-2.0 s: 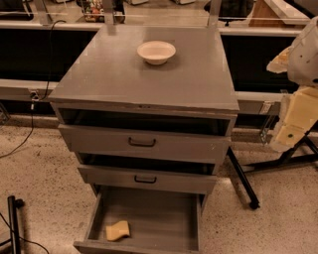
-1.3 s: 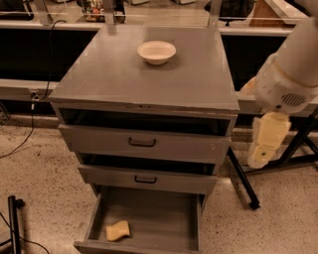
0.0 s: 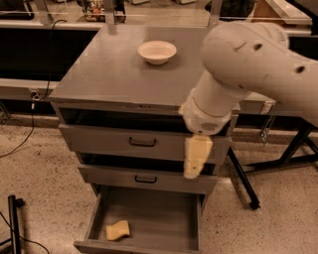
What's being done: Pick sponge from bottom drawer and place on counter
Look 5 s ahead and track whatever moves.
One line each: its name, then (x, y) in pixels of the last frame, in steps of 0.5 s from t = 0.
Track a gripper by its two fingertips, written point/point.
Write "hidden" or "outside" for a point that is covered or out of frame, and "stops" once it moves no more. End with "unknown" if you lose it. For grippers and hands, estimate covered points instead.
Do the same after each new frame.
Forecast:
robot gripper: (179, 112)/(189, 178) (161, 108)/(172, 175) (144, 105)/(155, 172) (106, 133)/(133, 191) (92, 142)/(124, 197) (89, 149)/(122, 198) (85, 164)/(119, 203) (83, 171)/(117, 206) (82, 173)/(116, 207) (84, 179)/(116, 210) (86, 184)/(116, 213)

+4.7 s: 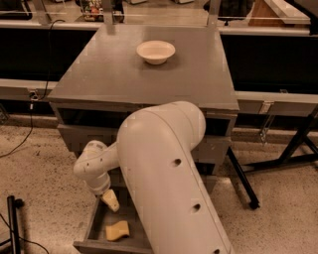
robot gripper: (85, 182)/(116, 211) (87, 185)/(117, 214) (88, 190)/(118, 218) (89, 195)/(119, 223) (89, 200)/(120, 228) (92, 208)/(121, 236) (97, 213)/(124, 243) (104, 217)/(128, 245) stops

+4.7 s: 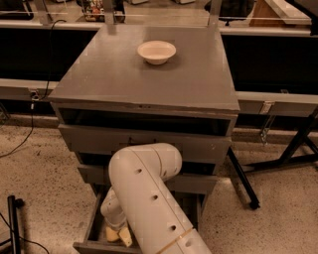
robot gripper: (104, 218)/(129, 246) (104, 218)/(129, 246) (104, 218)/(130, 246) (104, 219)/(130, 247) (105, 221)/(129, 245) (109, 223)/(126, 241) (112, 224)/(125, 239) (113, 225)/(125, 238) (113, 226)/(124, 237) (114, 226)/(123, 236) (113, 222)/(122, 233)

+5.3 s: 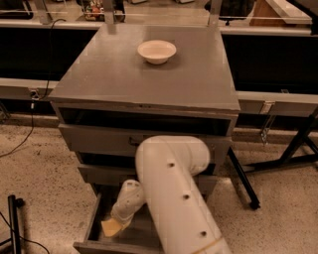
yellow sponge: (113, 226) (119, 230) (126, 233) (135, 233) (145, 230) (144, 226) (146, 217) (144, 208) (145, 207) (156, 189) (167, 171)
robot gripper: (113, 219)/(122, 230) (119, 221)/(129, 234) (126, 221)/(136, 236) (135, 221)/(146, 238) (145, 217)/(155, 235) (144, 213)/(154, 231) (147, 204)/(155, 223) (145, 195)/(153, 214) (146, 194)/(153, 213) (157, 175)/(164, 196) (168, 157)/(175, 179)

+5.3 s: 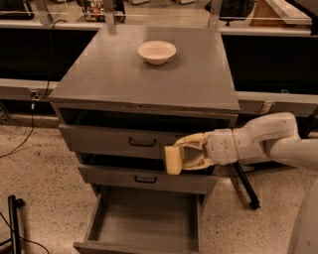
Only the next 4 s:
yellow sponge: (174, 159) (179, 140) (180, 119) (180, 99) (180, 79) (178, 70) (176, 67) (175, 71) (175, 84)
robot gripper: (175, 144)/(182, 168) (179, 124)/(188, 149) (181, 103)/(191, 127) (181, 83)/(191, 107) (180, 64)/(191, 87) (177, 55)/(189, 77) (175, 52)/(187, 73) (172, 45)/(190, 76) (168, 29)/(200, 86)

